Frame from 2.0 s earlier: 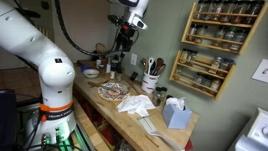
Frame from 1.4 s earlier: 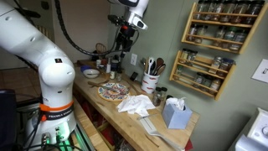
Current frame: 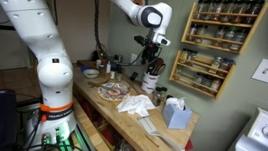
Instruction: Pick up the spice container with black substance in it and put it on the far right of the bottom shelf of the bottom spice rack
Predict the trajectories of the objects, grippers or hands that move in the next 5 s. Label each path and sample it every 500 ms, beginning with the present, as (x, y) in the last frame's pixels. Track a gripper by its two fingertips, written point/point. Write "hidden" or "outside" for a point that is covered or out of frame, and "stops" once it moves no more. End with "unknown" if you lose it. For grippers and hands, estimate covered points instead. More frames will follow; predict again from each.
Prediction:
glass spice jar with dark contents: (157, 99) (157, 99) (157, 99) (157, 99) (157, 99) (157, 99) (157, 99) (159, 95) (164, 86) (168, 77) (176, 69)
gripper: (148, 72)/(143, 66) (155, 80)/(148, 74) (157, 87)/(150, 81) (158, 88)/(151, 82) (162, 94)/(154, 88) (162, 98)/(155, 91) (161, 98)/(156, 94) (161, 98)/(157, 95) (162, 90)/(157, 87) (171, 76)/(164, 74) (181, 66)/(174, 64)

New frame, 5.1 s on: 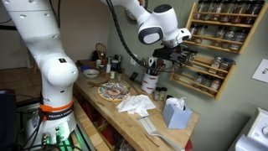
glass spice jar with dark contents: (177, 68) (179, 68) (178, 68) (178, 68) (180, 69) (182, 70) (184, 72) (185, 74) stops
gripper: (181, 65)/(174, 64) (184, 64)/(177, 62) (183, 64)/(177, 62) (184, 63)/(177, 61) (186, 63)/(179, 62) (188, 65)/(181, 64) (190, 69)/(183, 67) (190, 72)/(184, 70) (189, 74)/(183, 72) (190, 75)/(183, 72) (194, 75)/(181, 70)

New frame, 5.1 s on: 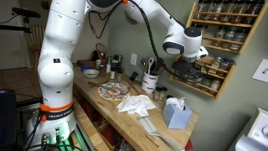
gripper: (193, 75)/(181, 71) (189, 79)/(177, 73) (184, 79)/(180, 76) (183, 76)/(182, 76) (184, 77)/(184, 77) (186, 78)/(186, 78) (190, 72)/(190, 72) (190, 73)/(190, 73) (189, 77)/(189, 77) (186, 77)/(186, 77) (183, 76)/(183, 76)

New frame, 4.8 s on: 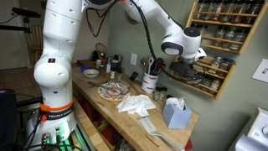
gripper: (184, 76)/(184, 76) (179, 77)/(179, 77) (181, 75)/(181, 75) (182, 76)/(182, 76) (181, 76)/(181, 76) (182, 78)/(179, 77) (183, 75)/(174, 71) (187, 72)/(175, 66) (190, 73)/(178, 67) (191, 74)/(179, 69) (190, 75)/(179, 70)

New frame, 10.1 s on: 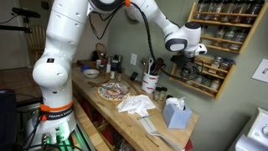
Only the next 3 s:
gripper: (189, 73)/(184, 70) (194, 75)/(182, 69) (192, 77)/(181, 71) (191, 80)/(179, 73) (186, 74)/(174, 68) (183, 61)/(171, 56) (177, 55)/(165, 50)

